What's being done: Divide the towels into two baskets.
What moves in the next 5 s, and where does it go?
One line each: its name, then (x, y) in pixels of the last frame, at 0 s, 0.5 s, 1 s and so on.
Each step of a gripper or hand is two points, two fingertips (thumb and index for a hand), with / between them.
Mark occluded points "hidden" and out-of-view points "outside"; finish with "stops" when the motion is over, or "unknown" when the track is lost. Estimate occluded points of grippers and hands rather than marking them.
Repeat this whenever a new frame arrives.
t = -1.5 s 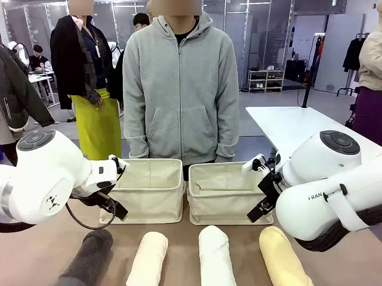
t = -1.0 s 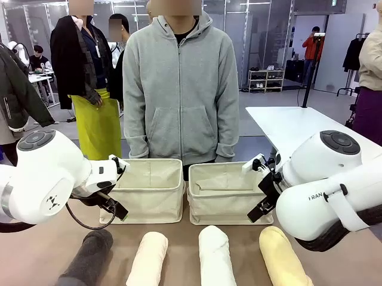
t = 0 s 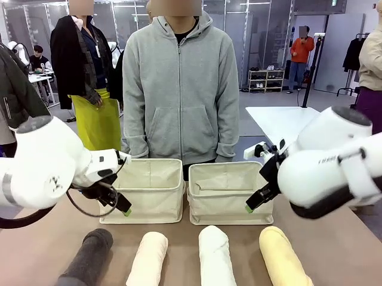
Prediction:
hand on the right: outside outside outside outside outside (220, 145)/(222, 151) (226, 151)/(237, 166) (223, 151)/(233, 166) (218, 151)/(230, 166) (215, 151)/(227, 166) (215, 152)/(227, 167)
robot's left gripper: (129, 212)/(109, 202) (115, 186)/(102, 190) (36, 164)/(39, 186) outside outside stops
robot's right gripper: (269, 197)/(249, 208) (279, 197)/(263, 197) (333, 189)/(336, 166) outside outside outside outside outside outside (335, 194)/(320, 170) (311, 217)/(285, 205)

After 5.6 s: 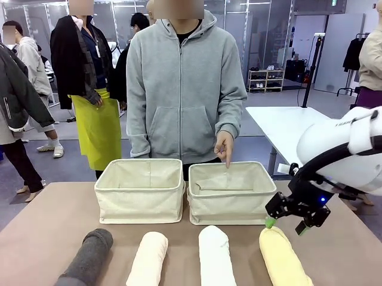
rolled yellow towel: (284, 261) (284, 261) (282, 262) (285, 263) (287, 249) (288, 225) (289, 201) (292, 195) (273, 171) (240, 152) (237, 171)
robot's right gripper: (296, 234)/(268, 226) (298, 244)/(270, 240) (294, 254)/(269, 251) (284, 256)/(272, 255) (285, 253)/(274, 251) (290, 221)/(279, 221) (270, 183)/(265, 190) (273, 183)/(268, 191) (252, 156)/(250, 165) (223, 145)/(223, 152) (224, 165)/(225, 171)

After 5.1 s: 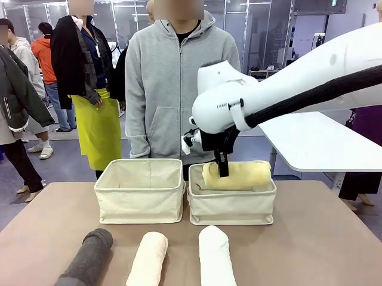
rolled yellow towel: (237, 175) (231, 186) (226, 194) stops
robot's right gripper: (222, 169)/(223, 175) (221, 179)/(223, 188) (217, 171)/(221, 184) (217, 168)/(222, 183) (217, 168)/(222, 184) (221, 167)/(225, 182) (264, 166)/(263, 178) (325, 202)/(323, 195) outside outside outside

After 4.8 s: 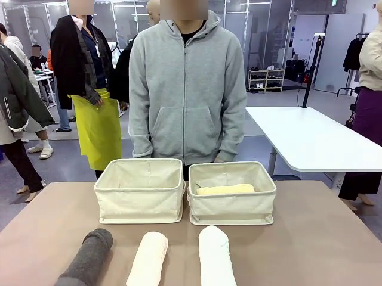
hand on the right: (214, 166)/(220, 173) (223, 157)/(232, 171) (225, 153)/(235, 170) (224, 153)/(233, 170) (220, 153)/(230, 170) (216, 154)/(227, 170) stops
robot's right gripper: outside outside outside (373, 233)/(363, 208) (308, 230)/(286, 207) (267, 233)/(239, 217) (247, 242)/(217, 232) (232, 247)/(201, 241) (225, 258)/(193, 256) (223, 265)/(198, 265) (215, 265)/(207, 266)

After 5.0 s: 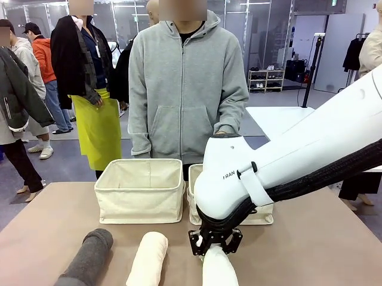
rolled white towel: (217, 263) (237, 234) (256, 206) (276, 200) (262, 174) (243, 163) (231, 168) (230, 175) (229, 179) stops
robot's right gripper: (215, 265)/(207, 266) (223, 244)/(210, 247) (239, 202)/(234, 212) (257, 201)/(257, 211) (247, 184)/(248, 193) (227, 165)/(229, 171) (220, 169)/(223, 175) (222, 179)/(225, 185) (220, 174)/(225, 183) stops

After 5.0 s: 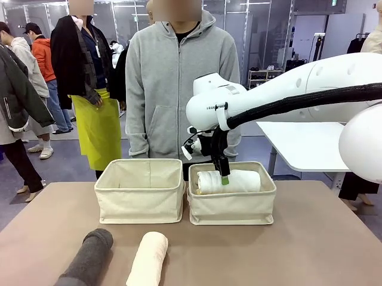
rolled white towel: (229, 182) (229, 186) (229, 191) (229, 194) stops
hand on the left: outside outside outside outside outside outside (156, 159)/(149, 164) (155, 157)/(147, 167) (152, 154)/(144, 166) (149, 151)/(140, 164) (145, 151)/(137, 166)
robot's left gripper: outside outside outside outside outside outside outside outside outside (27, 181)/(14, 194) (49, 216)/(29, 218)
robot's right gripper: (220, 172)/(225, 182) (220, 172)/(225, 182) (227, 151)/(230, 161) (265, 159)/(263, 159) (342, 176)/(344, 158) outside stops

